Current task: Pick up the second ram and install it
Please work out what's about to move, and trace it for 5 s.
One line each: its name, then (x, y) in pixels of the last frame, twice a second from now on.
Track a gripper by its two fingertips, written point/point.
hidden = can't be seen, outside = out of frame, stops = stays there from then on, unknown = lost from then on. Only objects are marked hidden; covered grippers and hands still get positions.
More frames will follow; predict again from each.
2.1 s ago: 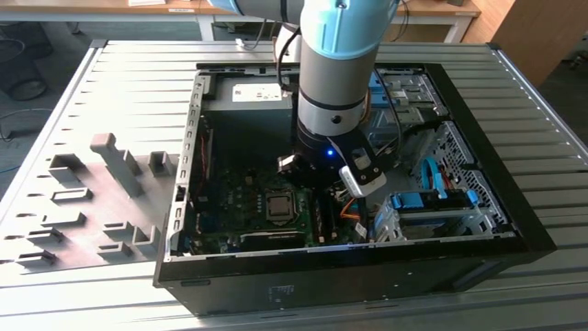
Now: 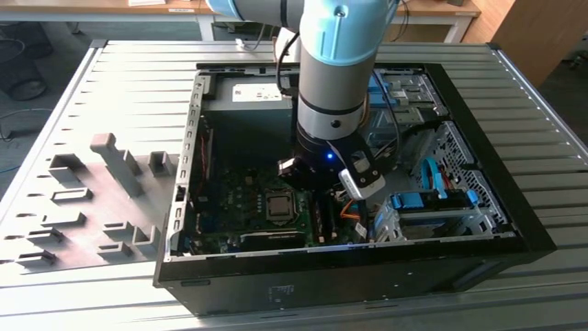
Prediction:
gripper: (321, 199)/(319, 199) (321, 199)/(319, 200) (321, 200)/(319, 200) (322, 200)/(318, 200) (324, 197)/(317, 197) (325, 189)/(318, 190) (324, 184)/(321, 184) stops

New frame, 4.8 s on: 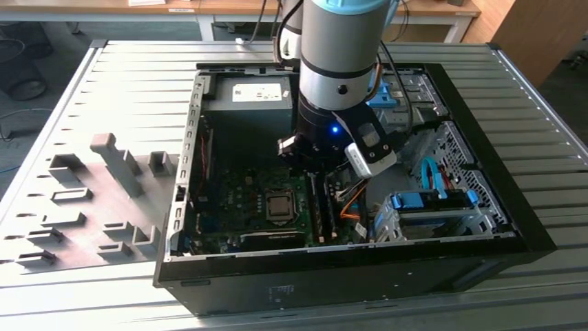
gripper: (323, 183)/(322, 183) (322, 184)/(322, 184) (320, 179)/(320, 179) (318, 175)/(318, 175) (318, 174)/(317, 174) (318, 175)/(317, 175) (318, 175)/(317, 175) (318, 173)/(318, 173) (318, 181)/(318, 181) (320, 191)/(319, 191) (321, 200)/(321, 200)

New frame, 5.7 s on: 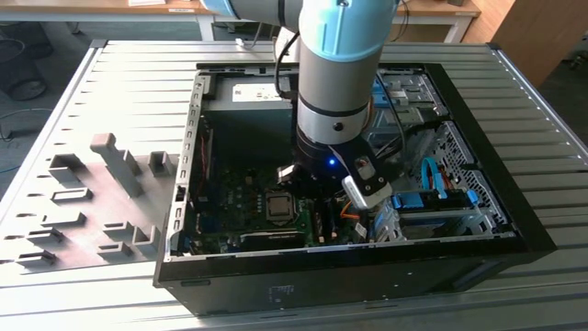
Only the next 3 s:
gripper: (322, 209)/(322, 209) (322, 210)/(322, 210) (322, 209)/(322, 209) (321, 201)/(321, 201) (320, 193)/(320, 193) (321, 185)/(321, 185) (322, 181)/(322, 181)

